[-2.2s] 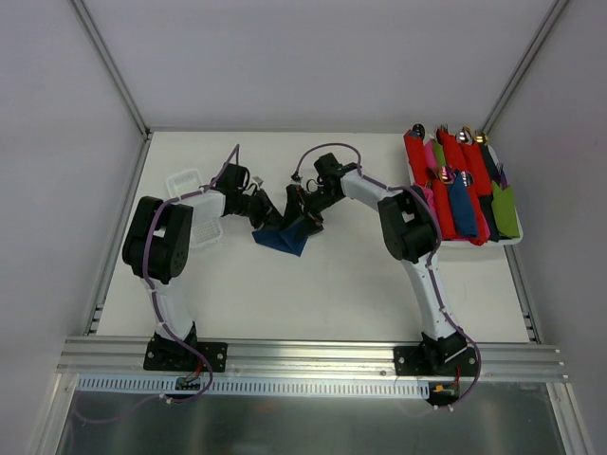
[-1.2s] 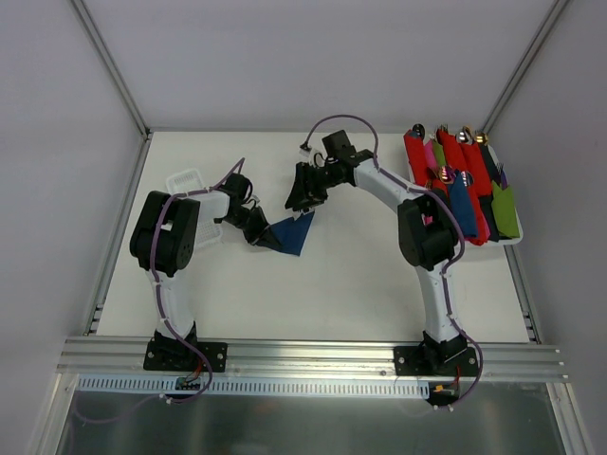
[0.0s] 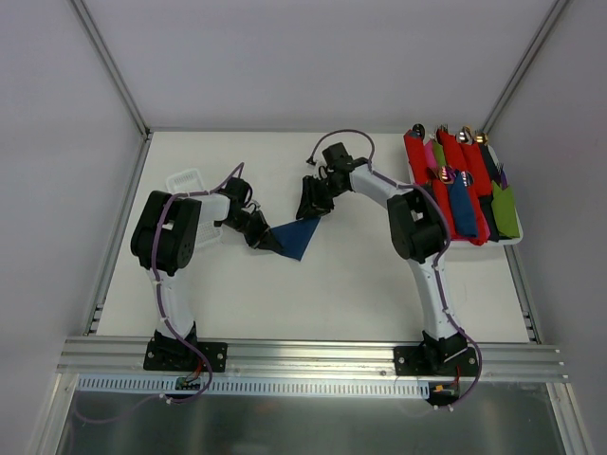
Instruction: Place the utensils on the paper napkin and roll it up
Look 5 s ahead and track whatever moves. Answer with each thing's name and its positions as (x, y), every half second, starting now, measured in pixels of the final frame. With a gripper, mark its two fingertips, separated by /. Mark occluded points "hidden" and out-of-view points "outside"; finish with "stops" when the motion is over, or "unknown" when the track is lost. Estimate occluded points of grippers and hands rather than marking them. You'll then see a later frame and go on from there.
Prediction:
robot's left gripper: (283, 251)/(283, 251) (283, 251)/(284, 251) (284, 251)/(285, 251) (274, 248)/(284, 240) (262, 254)/(272, 242) (271, 238)/(280, 227) (276, 228)/(283, 215) (273, 239)/(280, 230) (273, 241)/(279, 234) (277, 240)/(278, 239) (283, 236)/(284, 235)
robot's right gripper: (297, 218)/(303, 219) (286, 217)/(290, 218) (295, 232)/(298, 233) (297, 233)/(299, 233) stops

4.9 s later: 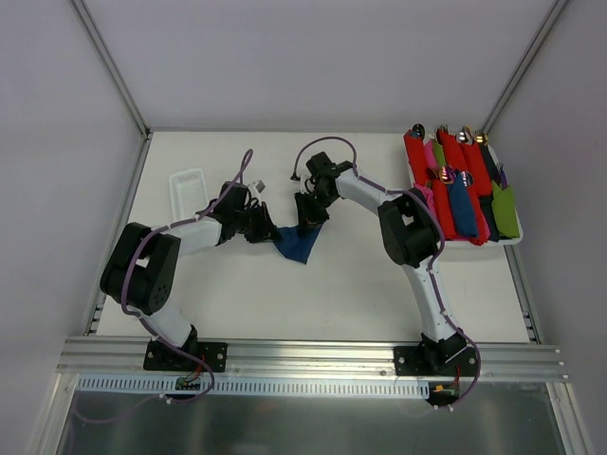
blue paper napkin: (298, 242) (303, 243) (303, 242) (303, 242) (303, 242) (302, 243) (307, 246) (314, 248) (319, 247) (323, 246) (324, 246)
robot's left gripper: (281, 238)/(281, 237) (295, 243)/(295, 243) (295, 247)/(295, 247) (294, 248)/(295, 248) (294, 247)/(295, 247) (293, 243)/(294, 243) (309, 245)/(309, 245) (319, 258)/(319, 259) (323, 257)/(334, 258) stops
robot's right gripper: (300, 236)/(300, 236) (300, 236)/(300, 236) (303, 231)/(304, 231) (307, 215)/(309, 216) (309, 229)/(310, 229) (309, 231)/(309, 231) (311, 233)/(311, 233) (312, 235)/(312, 235) (311, 235)/(312, 235) (323, 222)/(334, 227) (326, 236)/(335, 238)

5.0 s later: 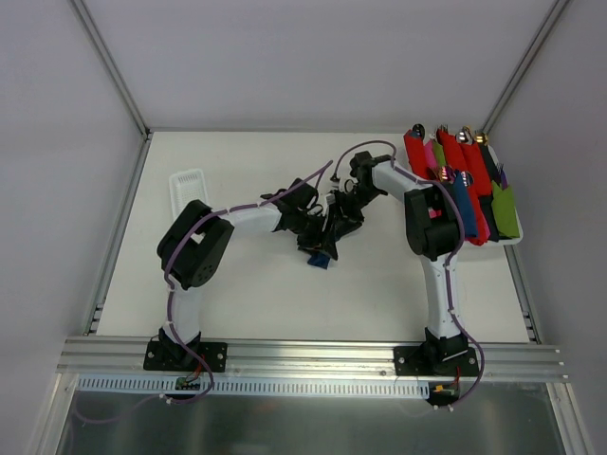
blue paper napkin: (324, 246) (325, 249) (325, 249) (321, 250) (318, 251) (316, 252) (316, 252) (319, 255) (320, 254) (316, 258) (312, 263)
robot's left gripper: (324, 258)/(336, 259) (325, 261)/(326, 261) (323, 260)/(324, 260) (320, 260)/(321, 260) (316, 259)/(317, 259) (315, 256)/(320, 257) (321, 256)/(321, 256) (325, 268)/(326, 269) (325, 265)/(334, 268) (321, 268)/(332, 272) (318, 274)/(329, 278)
robot's right gripper: (326, 236)/(335, 238) (332, 228)/(337, 230) (332, 229)/(332, 229) (329, 240)/(329, 240) (324, 243)/(324, 243) (323, 244)/(323, 244) (323, 245)/(323, 245) (323, 247)/(323, 247) (327, 233)/(328, 233) (320, 227)/(320, 227) (318, 241)/(318, 241)

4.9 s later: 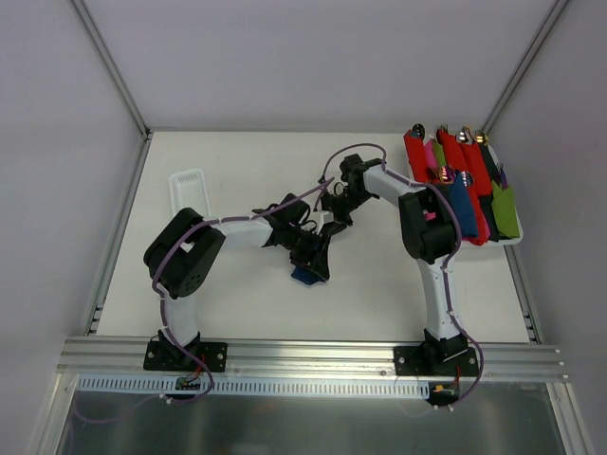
robot's left gripper: (318, 274)/(329, 277) (318, 274)/(327, 277) (316, 271)/(324, 273) (315, 269)/(323, 270) (314, 257)/(323, 258) (297, 251)/(306, 249) (291, 256)/(300, 255) (303, 256)/(307, 256) (305, 273)/(306, 272) (310, 265)/(311, 265) (312, 262)/(312, 262)
robot's right gripper: (317, 240)/(317, 240) (323, 245)/(323, 245) (316, 240)/(316, 240) (309, 252)/(309, 252) (307, 251)/(307, 251) (307, 251)/(307, 251) (308, 251)/(308, 251) (308, 251)/(308, 251) (308, 251)/(309, 251) (322, 222)/(334, 225) (309, 243)/(319, 244)

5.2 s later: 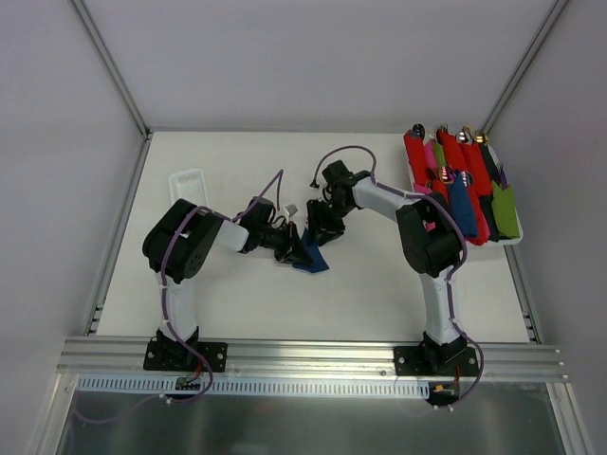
blue paper napkin: (310, 252) (311, 250) (314, 240) (314, 219) (310, 231) (310, 230) (310, 229) (304, 212) (300, 186) (302, 163) (312, 170)
metal spoon: hidden hidden (312, 228) (310, 205) (304, 215) (304, 215) (304, 214) (297, 197) (290, 171) (289, 150) (299, 156)
metal fork: hidden hidden hidden (310, 203) (304, 213) (304, 213) (304, 212) (297, 195) (290, 169) (289, 148) (299, 155)
robot's left gripper: (312, 262)/(313, 262) (312, 261)/(313, 261) (293, 232)/(301, 227) (282, 211)/(288, 204) (306, 211)/(312, 206) (306, 210)/(310, 206) (308, 208)/(310, 205) (309, 201)/(309, 201) (292, 152)/(291, 152) (293, 140)/(293, 140) (306, 148)/(306, 148)
robot's right gripper: (309, 244)/(319, 244) (311, 244)/(311, 244) (317, 235)/(317, 235) (314, 206)/(314, 206) (306, 222)/(306, 222) (307, 220)/(307, 220) (305, 220)/(305, 220) (306, 216)/(307, 214) (318, 173)/(328, 171) (308, 166)/(320, 166) (293, 177)/(308, 171)

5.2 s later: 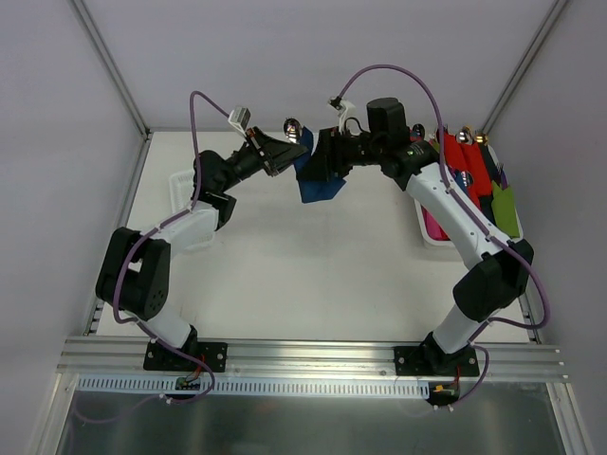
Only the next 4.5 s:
blue paper napkin: (316, 173) (317, 173) (318, 173) (315, 171) (305, 163) (302, 159) (303, 156) (304, 152) (305, 151) (307, 166)
metal spoon: (303, 158) (305, 158) (305, 158) (303, 157) (291, 151) (291, 148) (294, 145) (294, 141) (296, 141) (295, 153)
metal fork: (303, 157) (305, 157) (305, 157) (303, 156) (291, 150) (291, 147) (294, 144) (294, 140) (296, 140) (295, 152)
robot's left gripper: (307, 148)/(307, 147) (310, 148)/(309, 147) (312, 161)/(312, 157) (313, 159)/(313, 159) (293, 145)/(294, 144) (297, 148)/(297, 147) (302, 143)/(302, 142) (304, 135)/(304, 135) (305, 137)/(305, 137) (304, 151)/(304, 151)
robot's right gripper: (298, 176)/(308, 172) (302, 177)/(303, 177) (302, 176)/(303, 176) (301, 179)/(301, 179) (346, 141)/(350, 141) (301, 169)/(310, 163) (298, 171)/(313, 163) (302, 166)/(312, 164) (301, 167)/(305, 167) (323, 147)/(339, 145)

